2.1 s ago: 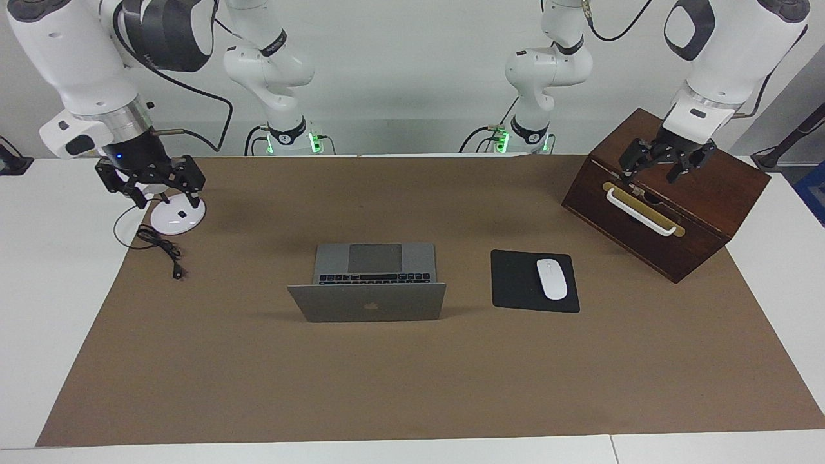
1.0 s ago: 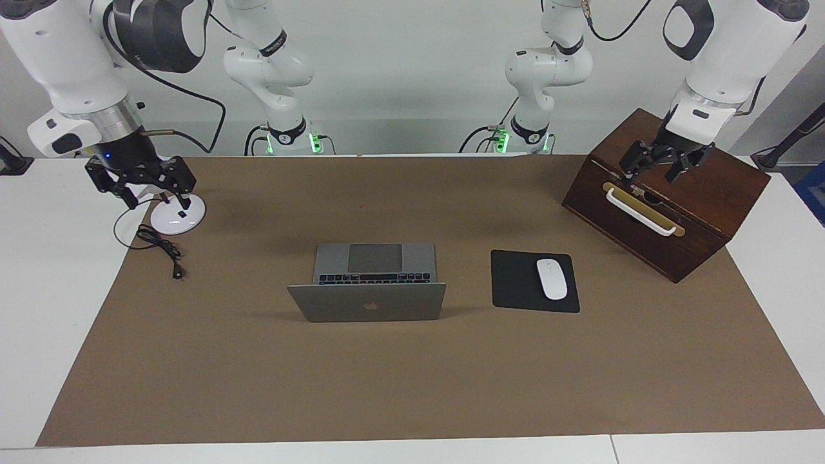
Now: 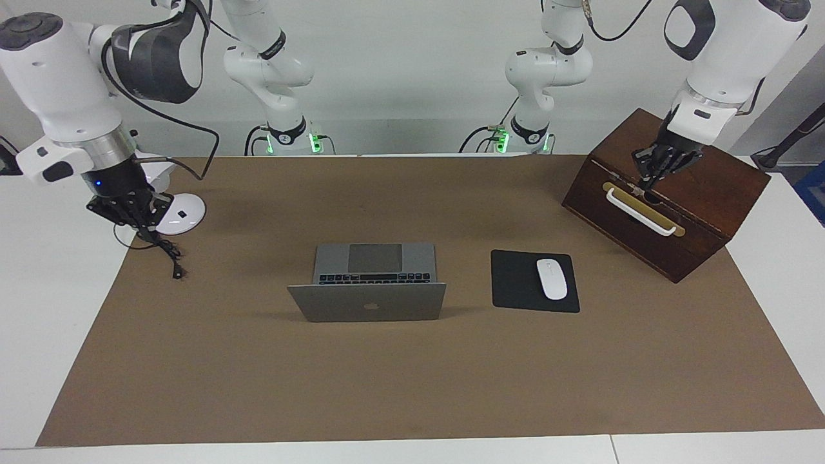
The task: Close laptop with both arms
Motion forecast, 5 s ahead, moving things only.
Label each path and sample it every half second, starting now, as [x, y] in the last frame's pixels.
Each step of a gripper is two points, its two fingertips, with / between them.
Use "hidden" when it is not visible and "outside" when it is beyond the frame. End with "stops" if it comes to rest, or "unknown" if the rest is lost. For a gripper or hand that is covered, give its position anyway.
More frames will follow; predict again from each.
robot's left gripper: [643, 186]/[650, 185] [638, 191]/[639, 191] [619, 205]/[619, 205] [577, 214]/[577, 214] [541, 214]/[542, 214] [509, 213]/[510, 214] [482, 220]/[483, 220] [458, 233]/[459, 233] [449, 240]/[449, 240] [443, 255]/[443, 255] [433, 256]/[433, 256]
robot's right gripper: [152, 238]/[152, 238] [137, 288]/[137, 288] [180, 350]/[180, 350] [225, 353]/[226, 353] [252, 350]/[253, 350] [286, 344]/[287, 344] [309, 340]/[309, 340] [332, 333]/[333, 333] [337, 331]/[338, 331] [356, 325]/[357, 325] [364, 310]/[365, 310]

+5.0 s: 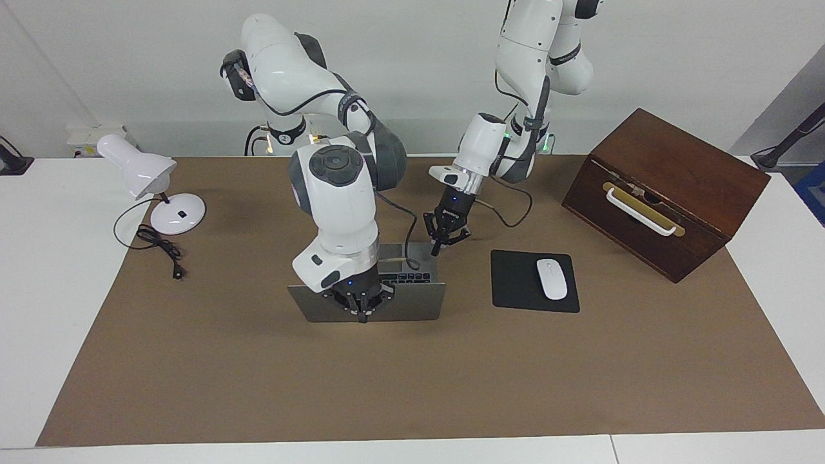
robot's right gripper: [364, 310]/[365, 310] [365, 293]/[365, 293] [355, 276]/[355, 276] [349, 260]/[349, 260] [350, 261]/[350, 261] [352, 267]/[353, 267] [354, 271]/[355, 271] [354, 271]/[355, 271] [356, 264]/[356, 264] [313, 238]/[314, 238] [230, 221]/[230, 221]

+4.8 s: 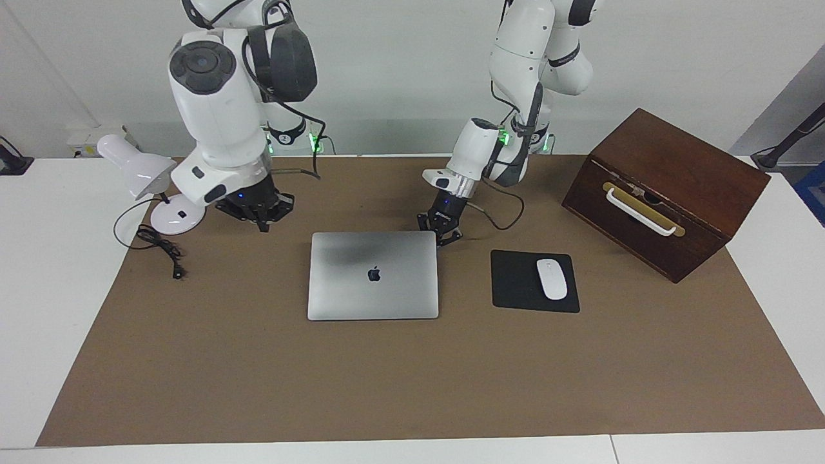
robot's left gripper: [427, 256]/[428, 256] [428, 256]/[428, 257] [428, 256]/[428, 256] [430, 246]/[430, 246] [443, 220]/[444, 220] [472, 190]/[472, 190] [504, 176]/[504, 176] [572, 173]/[591, 176] [611, 169]/[651, 171] [630, 160]/[672, 162] [636, 171]/[678, 172]
robot's right gripper: [265, 228]/[266, 228] [190, 223]/[191, 223] [206, 224]/[206, 224] [221, 198]/[222, 198] [219, 190]/[226, 190] [192, 188]/[235, 186] [187, 187]/[234, 185] [174, 189]/[223, 188] [177, 187]/[226, 184] [176, 183]/[225, 182] [175, 178]/[222, 177]

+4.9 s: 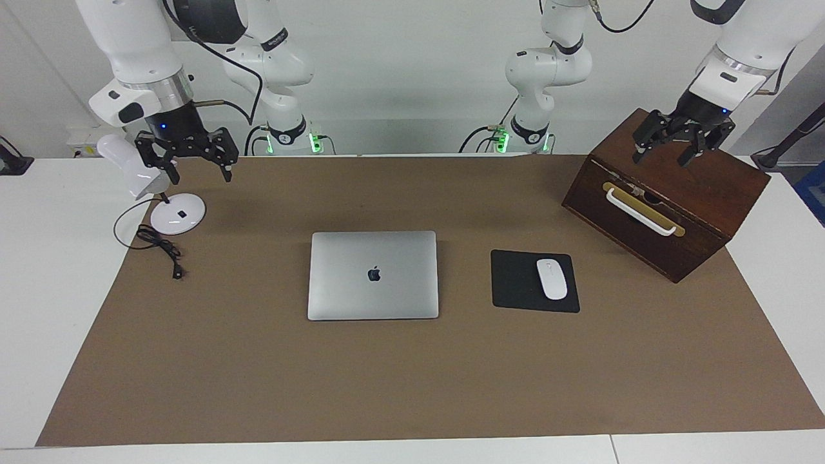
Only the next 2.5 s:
robot's left gripper: [639, 165]/[680, 167] [629, 181]/[669, 180] stops
robot's right gripper: [176, 181]/[225, 179] [162, 174]/[209, 172] stops

